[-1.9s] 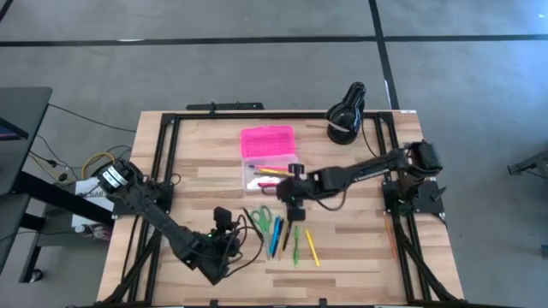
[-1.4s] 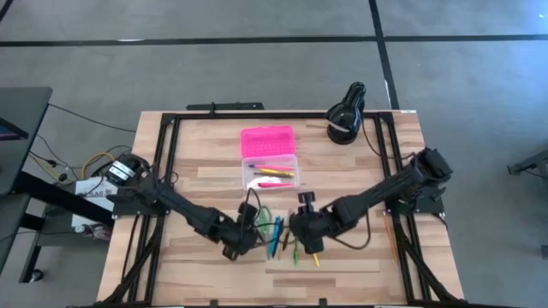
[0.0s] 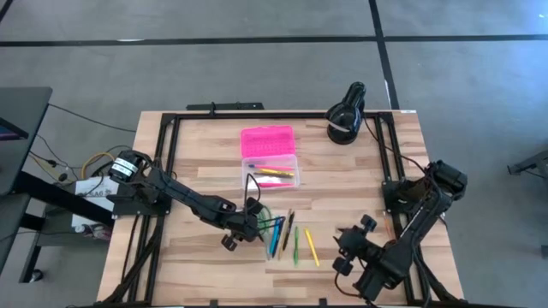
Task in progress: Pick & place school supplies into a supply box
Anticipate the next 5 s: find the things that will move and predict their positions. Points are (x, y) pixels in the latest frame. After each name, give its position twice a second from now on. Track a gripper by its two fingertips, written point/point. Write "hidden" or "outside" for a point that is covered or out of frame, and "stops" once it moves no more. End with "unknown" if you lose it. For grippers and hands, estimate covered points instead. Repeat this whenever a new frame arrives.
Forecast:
black pen: (253, 225) (253, 225) (250, 225) (248, 225) (245, 226) (244, 226) (242, 228) (247, 215) (265, 179) stops
robot's left gripper: (257, 225)/(253, 231) (257, 224)/(253, 230) (252, 224)/(248, 230) (243, 221)/(240, 227) (240, 220)/(237, 225) (237, 224)/(237, 225) (236, 226)/(236, 227) (248, 216)/(247, 218) (263, 178)/(263, 180) (262, 169)/(262, 171) (263, 168)/(263, 175)

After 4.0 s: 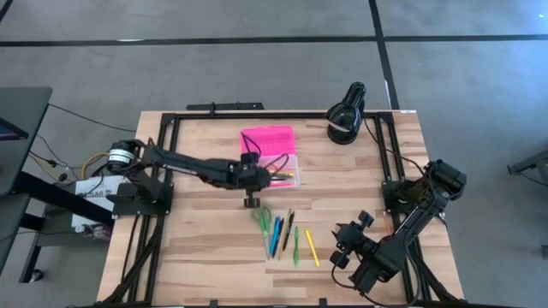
robot's left gripper: (263, 178)/(263, 180) (262, 169)/(262, 171) (263, 168)/(263, 175) (265, 189)/(264, 197) (262, 194)/(261, 202) stops
robot's right gripper: (332, 231)/(336, 225) (332, 233)/(336, 227) (331, 234)/(335, 228) (353, 230)/(360, 227) (374, 231)/(381, 230) (382, 230)/(389, 229) (391, 227)/(398, 225) (383, 228)/(390, 226) (383, 229)/(389, 227) stops

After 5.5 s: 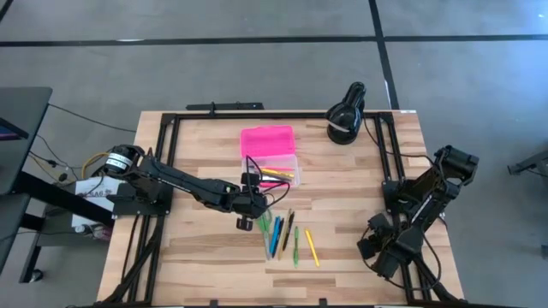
orange pencil: hidden hidden hidden hidden hidden hidden hidden hidden (304, 201) (284, 158) (280, 164)
robot's left gripper: (262, 197)/(261, 205) (261, 198)/(260, 206) (261, 198)/(260, 206) (261, 198)/(260, 206) (257, 201)/(256, 209) (250, 211)/(250, 219) (243, 213)/(245, 220) (232, 206)/(236, 213) stops
robot's right gripper: (374, 241)/(380, 238) (370, 246)/(376, 243) (365, 246)/(369, 244) (365, 245)/(365, 245) (352, 241)/(352, 241) (335, 230)/(336, 229) (331, 222)/(331, 222) (321, 217)/(321, 217) (296, 196)/(296, 196) (279, 157)/(279, 157) (270, 163)/(270, 162)

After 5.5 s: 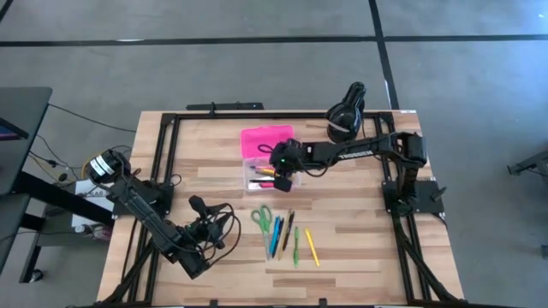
green scissors: (263, 227) (263, 227) (263, 227) (263, 227) (263, 227) (263, 227) (262, 228) (259, 231) (255, 232) (248, 229) (234, 223)
robot's left gripper: (228, 204)/(232, 211) (232, 208)/(235, 215) (259, 219)/(257, 227) (261, 208)/(256, 214) (267, 212)/(261, 217) (267, 212)/(261, 217) (257, 214)/(251, 220) (246, 219)/(241, 225) (236, 220)/(232, 227) (230, 217)/(227, 224) (218, 211)/(216, 218)
robot's right gripper: (275, 167)/(276, 165) (277, 178)/(278, 173) (292, 197)/(293, 191) (307, 214)/(308, 208) (317, 230)/(319, 225) (325, 233)/(327, 227) stops

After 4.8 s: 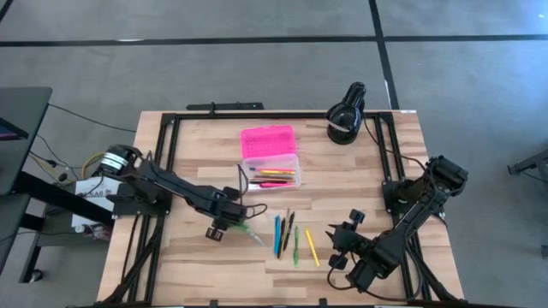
green scissors: (241, 227) (223, 218) (223, 217) (223, 217) (223, 216) (225, 213) (238, 197) (260, 178) (273, 172) stops
robot's left gripper: (225, 215)/(222, 222) (212, 206)/(210, 213) (212, 209)/(210, 212) (211, 207)/(210, 212) (211, 207)/(210, 211) (213, 205)/(212, 209) (228, 196)/(228, 200) (250, 172)/(251, 176) (261, 170)/(262, 174) (255, 167)/(256, 171) (255, 169)/(256, 173)
robot's right gripper: (326, 231)/(328, 225) (325, 229)/(327, 224) (324, 228)/(326, 223) (323, 227)/(326, 221) (323, 227)/(326, 221) (323, 226)/(325, 221) (323, 224)/(326, 219) stops

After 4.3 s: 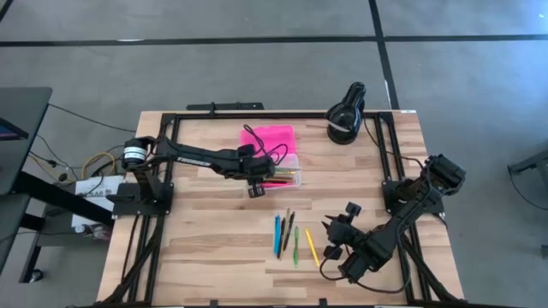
green scissors: (275, 170) (272, 172) (269, 174) stops
robot's left gripper: (259, 169)/(260, 173) (255, 169)/(256, 173) (254, 168)/(256, 173) (254, 167)/(258, 175) (260, 190)/(260, 200) (250, 204)/(251, 214) stops
robot's right gripper: (323, 221)/(325, 216) (322, 221)/(325, 216) (322, 221)/(325, 216) (322, 221)/(325, 216) (316, 223)/(319, 218) (310, 234)/(313, 229) (308, 240)/(314, 232) (310, 248)/(316, 240) (314, 242)/(318, 237) stops

